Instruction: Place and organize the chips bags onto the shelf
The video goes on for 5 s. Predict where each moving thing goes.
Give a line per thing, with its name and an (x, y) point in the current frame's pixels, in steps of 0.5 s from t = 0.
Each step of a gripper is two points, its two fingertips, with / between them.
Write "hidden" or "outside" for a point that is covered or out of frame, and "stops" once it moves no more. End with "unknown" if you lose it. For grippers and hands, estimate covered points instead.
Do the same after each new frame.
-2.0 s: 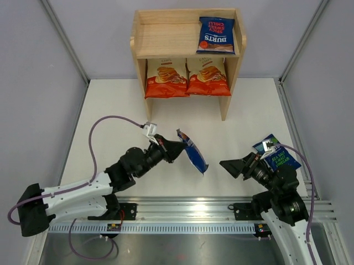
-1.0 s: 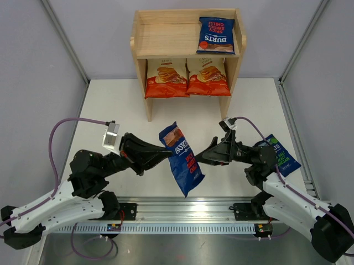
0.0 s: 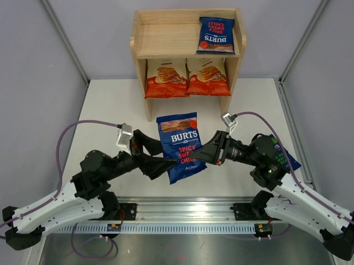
blue Burts spicy sweet chilli chips bag: (180, 147) (177, 145) (160, 130) (163, 123) (165, 123) (167, 126) (170, 126) (177, 95) (181, 46) (178, 36) (178, 35)
left gripper: (167, 145)/(177, 162) (174, 148)/(174, 152) (161, 134)/(160, 136) (164, 126)/(163, 128) (167, 127)/(166, 129) (166, 129)/(165, 131) (159, 128)/(159, 130) (142, 126)/(143, 128) (138, 136)/(137, 140) (129, 147)/(128, 151) (127, 150)/(126, 154)
right gripper: (190, 153)/(190, 156) (189, 153)/(189, 156) (187, 150)/(187, 153) (179, 148)/(181, 151) (171, 144)/(171, 146) (172, 143)/(173, 145) (174, 143)/(175, 146) (177, 111)/(178, 113) (177, 58)/(178, 61) (174, 44)/(176, 48) (177, 38)/(179, 48)

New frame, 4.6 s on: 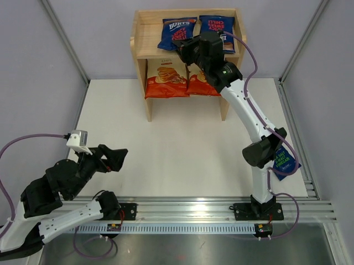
left gripper: (127, 149)/(126, 153) (127, 150)/(126, 154) (127, 150)/(127, 154) (131, 141)/(145, 150) (180, 137)/(194, 152) (242, 136)/(249, 156) (255, 136)/(261, 157) (222, 142)/(232, 162) (211, 146)/(222, 168) (211, 150)/(221, 173) (211, 153)/(220, 177)
right gripper: (173, 41)/(175, 45) (178, 37)/(180, 49) (178, 40)/(182, 57) (205, 62)/(189, 86) (238, 104)/(224, 126) (268, 151)/(266, 168) (260, 156)/(266, 171) (248, 124)/(260, 130) (261, 123)/(277, 130) (261, 134)/(272, 141) (260, 143)/(268, 150)

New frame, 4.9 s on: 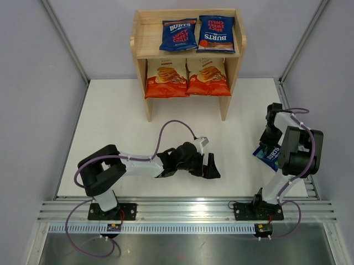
blue and green Burts sea salt and vinegar chips bag: (275, 157) (276, 158) (275, 156) (273, 155) (266, 156) (251, 155) (240, 147) (237, 140) (234, 135) (210, 142) (214, 149)
left gripper: (211, 153)/(220, 177) (210, 153)/(219, 177) (210, 154)/(218, 177) (211, 155)/(219, 177) (207, 154)/(215, 177) (198, 151)/(209, 170) (208, 150)/(220, 165) (226, 148)/(236, 158) (228, 138)/(233, 146) (210, 150)/(213, 155) (213, 161)/(216, 166)
right gripper: (261, 144)/(268, 151) (259, 139)/(270, 145) (256, 138)/(272, 145) (258, 140)/(269, 145) (258, 142)/(263, 146) (250, 140)/(252, 143) (247, 134)/(248, 137) (244, 128)/(245, 131) (242, 124)/(241, 129) (228, 130)/(227, 135) (232, 132)/(226, 142)

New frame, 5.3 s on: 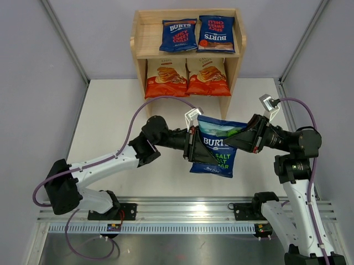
blue and green Burts sea salt and vinegar chips bag: (217, 146) (223, 125) (233, 103) (238, 110) (236, 113) (226, 107) (159, 56) (144, 32) (151, 31) (152, 33) (152, 34)
left gripper: (216, 160)/(219, 164) (196, 145)/(200, 158) (203, 133)/(208, 149) (210, 131)/(220, 143) (216, 133)/(222, 139) (214, 129)/(215, 132) (162, 73)/(164, 76) (150, 41)/(153, 46) (155, 39)/(158, 44) (157, 39)/(159, 44) (157, 36)/(163, 41)
right gripper: (225, 139)/(224, 142) (230, 122)/(229, 124) (243, 102)/(243, 105) (250, 110)/(250, 113) (248, 112)/(248, 115) (249, 109)/(241, 117) (245, 112)/(240, 122) (243, 118)/(241, 128) (242, 124)/(240, 132) (241, 127)/(240, 134) (241, 127)/(239, 135)

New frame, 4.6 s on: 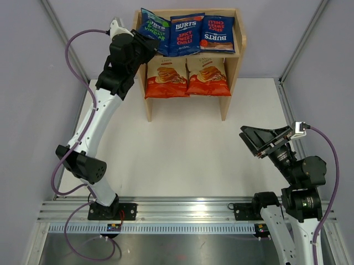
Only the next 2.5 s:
left gripper: (157, 39)/(159, 44) (157, 34)/(164, 40) (148, 44)/(157, 50) (135, 43)/(156, 61) (114, 102)/(134, 115) (101, 147)/(118, 148)
right gripper: (241, 127)/(240, 134) (241, 128)/(239, 135) (240, 128)/(239, 135) (237, 130)/(237, 135) (242, 128)/(246, 141) (251, 137)/(253, 154)

